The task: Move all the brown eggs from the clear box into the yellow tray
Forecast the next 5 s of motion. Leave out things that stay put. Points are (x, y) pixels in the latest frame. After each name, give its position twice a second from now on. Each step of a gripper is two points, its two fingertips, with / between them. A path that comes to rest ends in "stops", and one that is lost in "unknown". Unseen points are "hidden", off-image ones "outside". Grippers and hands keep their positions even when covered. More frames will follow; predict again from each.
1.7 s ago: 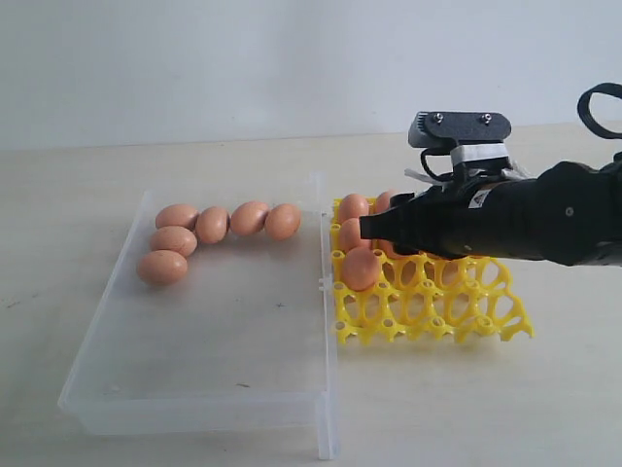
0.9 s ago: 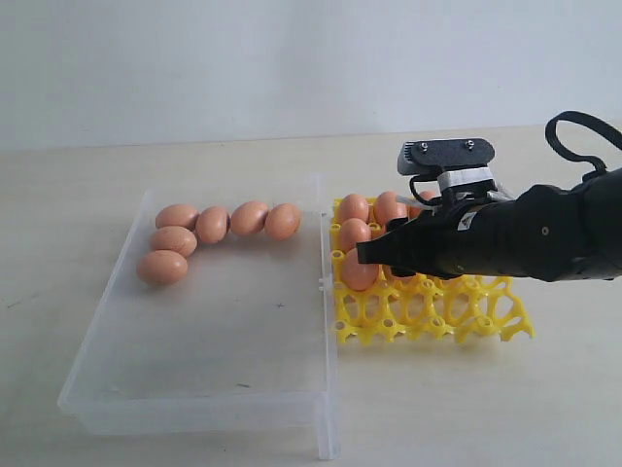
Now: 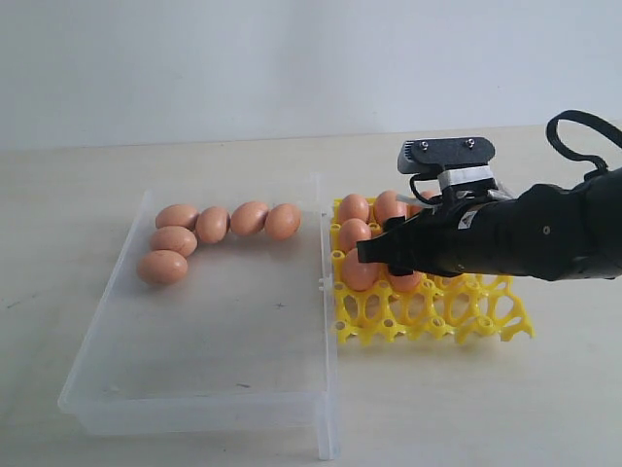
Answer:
brown egg: (162, 268) (162, 268) (162, 268) (162, 268) (162, 268) hidden hidden hidden hidden (325, 156) (366, 191)
brown egg: (173, 241) (173, 241) (173, 241) hidden hidden hidden hidden hidden hidden (156, 263) (156, 263)
robot's right gripper: (376, 248)/(423, 242) (295, 225)/(298, 223) (169, 241)/(201, 212) (139, 278)/(155, 233) (137, 271)/(153, 227) (144, 288)/(158, 245) (144, 301)/(159, 260) (144, 313)/(160, 277) (158, 229)/(196, 202) (300, 165)/(343, 148) (424, 201)/(468, 197)

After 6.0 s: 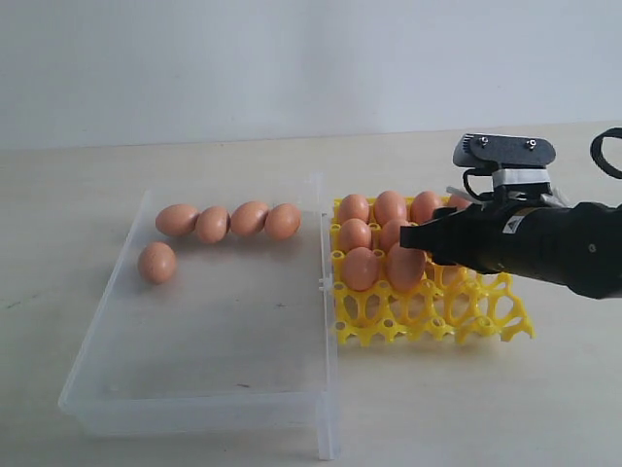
robot's right gripper: (423, 235)/(464, 235) (420, 240)/(461, 239) (420, 240)/(460, 239) (417, 238)/(462, 237) (375, 209)/(420, 203) (202, 211)/(243, 197) (125, 224)/(172, 223) (133, 237)/(179, 240) (142, 238)/(187, 242) (142, 247)/(186, 252) (139, 255)/(183, 259)

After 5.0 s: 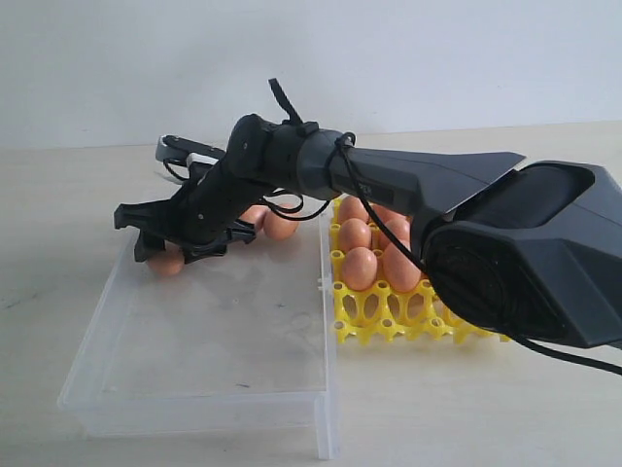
brown egg: (165, 258) (162, 261) (174, 245) hidden (369, 190) hidden hidden hidden hidden (485, 264) (485, 263)
robot's right gripper: (139, 255)/(183, 259) (140, 258)/(179, 259) (149, 240)/(189, 239) (210, 180)/(252, 178) (383, 203)/(428, 200) (481, 233)/(527, 236) (469, 237)/(513, 240) (466, 245)/(510, 248) (465, 246)/(509, 251) (462, 241)/(514, 248) (466, 201)/(520, 209)

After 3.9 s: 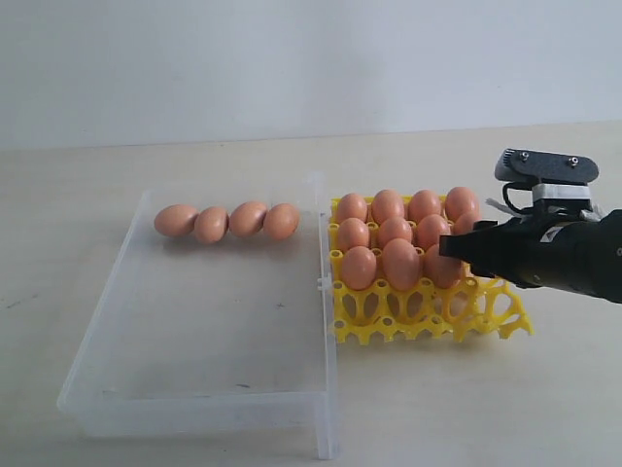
brown egg: (281, 221) (281, 221) (281, 221) (281, 221) (281, 221) (281, 221) (281, 221) (281, 221) (275, 226) (273, 227) (279, 233)
robot's right gripper: (465, 247)/(508, 251) (462, 242)/(514, 248) (465, 208)/(518, 216) (413, 177)/(452, 178) (283, 161)/(320, 154) (199, 188)/(241, 179) (216, 190)/(257, 191) (253, 192)/(293, 191) (255, 213)/(294, 213) (255, 217)/(294, 217) (260, 237)/(299, 234)

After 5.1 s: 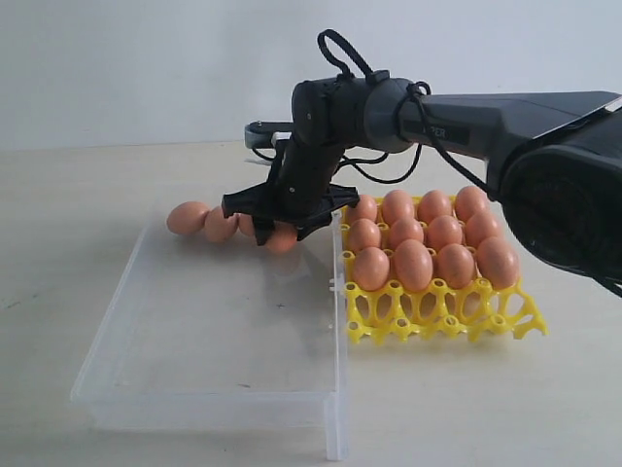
brown egg: (280, 234) (275, 201) (277, 174) (302, 174) hidden (391, 243) hidden hidden hidden hidden hidden
robot's right gripper: (262, 239)/(301, 235) (265, 236)/(301, 231) (242, 167)/(280, 160) (288, 177)/(331, 168) (340, 211)/(385, 203) (358, 254)/(402, 244) (357, 283)/(399, 273) (355, 282)/(396, 274) (350, 281)/(391, 273) (347, 281)/(392, 272) (335, 238)/(383, 232)

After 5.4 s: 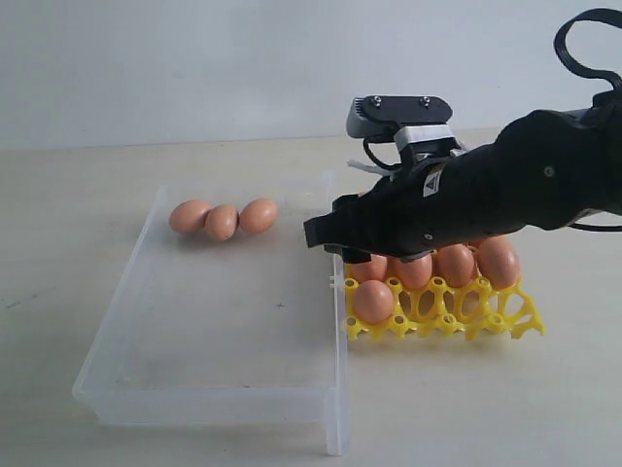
brown egg: (222, 222) (222, 222) (222, 222) (222, 222) (221, 223) (209, 216) (198, 209) (191, 188) (217, 174) hidden (393, 222)
brown egg: (259, 216) (259, 216) (259, 216) (259, 216) (258, 214) (259, 216) (261, 219) (252, 227) (228, 247) (186, 275) (154, 296)
robot's right gripper: (324, 243)/(373, 235) (293, 226)/(341, 218) (216, 199)/(262, 191) (195, 205)/(238, 200) (201, 207)/(241, 204) (201, 217)/(240, 216) (196, 218)/(234, 215) (166, 191)/(209, 184) (202, 172)/(248, 161) (330, 199)/(376, 187) (388, 242)/(431, 233)

